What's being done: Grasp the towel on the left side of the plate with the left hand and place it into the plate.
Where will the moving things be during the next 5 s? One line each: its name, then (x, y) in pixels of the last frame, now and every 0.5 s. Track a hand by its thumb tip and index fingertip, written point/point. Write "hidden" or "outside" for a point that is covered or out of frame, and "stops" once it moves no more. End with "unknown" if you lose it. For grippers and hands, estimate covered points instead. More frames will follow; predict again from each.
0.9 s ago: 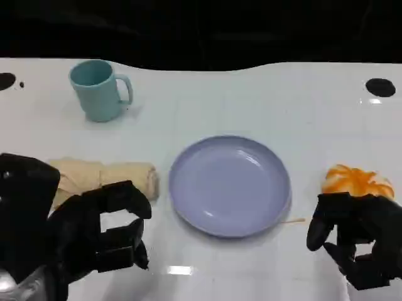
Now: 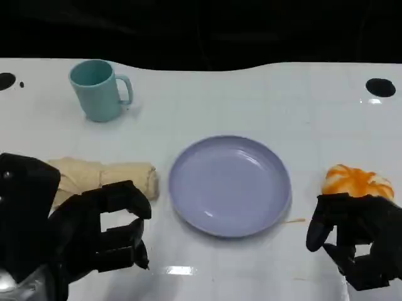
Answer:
rolled beige towel: (99, 182) (99, 182) (99, 182) (99, 182) (99, 182) (98, 182) (98, 184) (97, 185) (133, 178) (178, 167) (223, 157)
left robot hand: (141, 221)/(148, 216) (144, 219)/(152, 192) (144, 219)/(152, 168) (123, 212)/(139, 146) (111, 200)/(135, 142) (108, 198)/(131, 154) (107, 200)/(128, 159) (105, 203)/(126, 165) (140, 197)/(163, 159) (183, 190)/(211, 150) (227, 182)/(259, 142)
right robot hand: (325, 245)/(311, 249) (320, 244)/(306, 248) (314, 242)/(301, 247) (312, 242)/(298, 247) (317, 242)/(303, 247) (319, 245)/(305, 250) (321, 245)/(307, 250) (322, 244)/(309, 249) (321, 245)/(307, 250) (319, 246)/(305, 251) (317, 246)/(303, 252)

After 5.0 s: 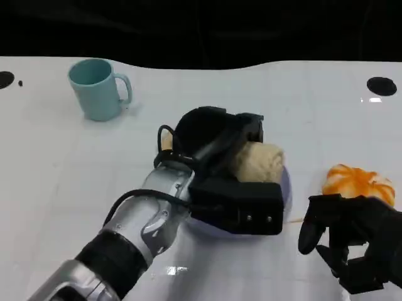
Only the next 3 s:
rolled beige towel: (223, 157) (223, 165) (222, 172) (222, 180) stops
left robot hand: (227, 182)/(259, 142) (225, 183)/(253, 147) (223, 183)/(247, 152) (220, 183)/(241, 157) (190, 199)/(206, 181) (159, 214)/(171, 204) (128, 230)/(136, 228)

